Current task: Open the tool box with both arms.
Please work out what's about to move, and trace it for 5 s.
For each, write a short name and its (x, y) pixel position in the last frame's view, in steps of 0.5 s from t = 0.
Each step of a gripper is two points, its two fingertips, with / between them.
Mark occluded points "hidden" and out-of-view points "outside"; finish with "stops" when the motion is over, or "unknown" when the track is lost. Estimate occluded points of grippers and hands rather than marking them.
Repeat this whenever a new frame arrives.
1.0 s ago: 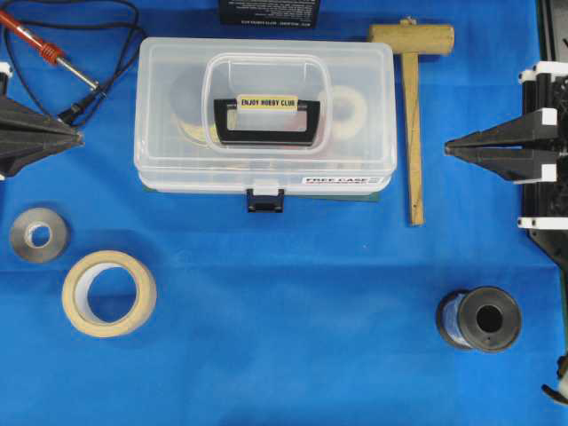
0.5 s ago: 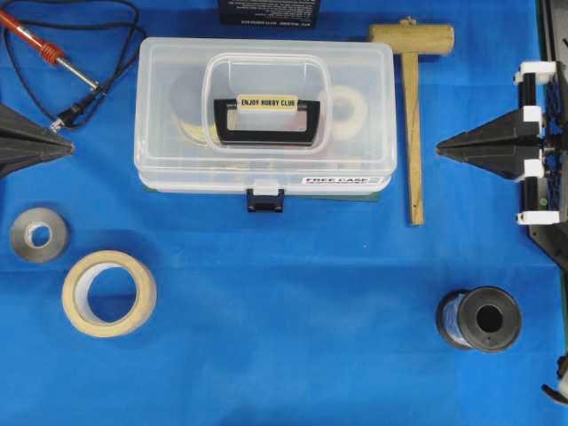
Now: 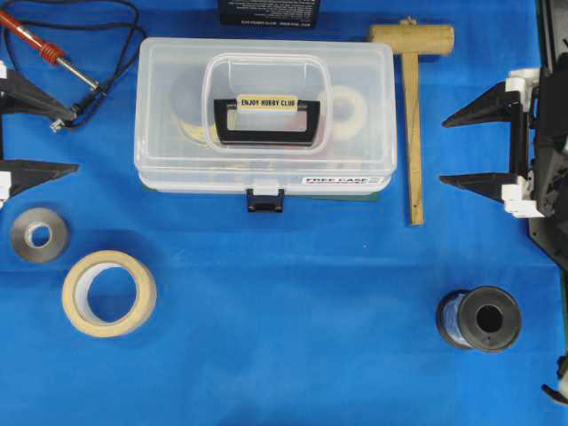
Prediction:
clear plastic tool box lid: (265, 109) (265, 109) (265, 109) (265, 109) (267, 106) (268, 100) (266, 91) (267, 75) (269, 49) (270, 22) (271, 7)
robot's left gripper: (76, 110)/(79, 176) (89, 94)/(100, 156) (116, 96)/(127, 158) (137, 99)/(148, 160) (135, 93)/(146, 155) (131, 81)/(144, 143) (119, 57)/(135, 121) (114, 30)/(136, 93) outside/(136, 53) outside/(147, 24) outside/(148, 0)
robot's right gripper: (443, 185)/(450, 122) (427, 167)/(442, 112) (401, 160)/(416, 105) (392, 157)/(407, 101) (394, 150)/(409, 94) (402, 139)/(418, 80) (402, 132)/(419, 72) (403, 104)/(425, 46) (406, 67)/(434, 11) (408, 31)/outside (406, 1)/outside

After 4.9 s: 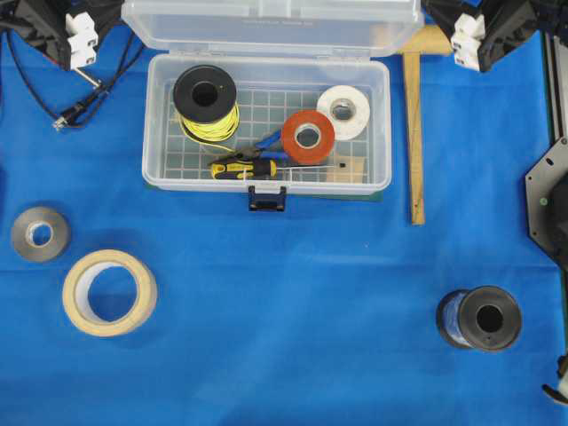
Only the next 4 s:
robot's left gripper: outside/(149, 6) outside outside outside outside/(91, 38) (89, 91)/(95, 161) (68, 115)/(67, 184) (55, 116)/(54, 185) (55, 116)/(54, 185)
robot's right gripper: (407, 9)/outside outside outside (463, 7)/outside (434, 52)/(469, 4) (416, 169)/(425, 106) (450, 185)/(456, 122) (462, 194)/(468, 136) (462, 194)/(468, 135)

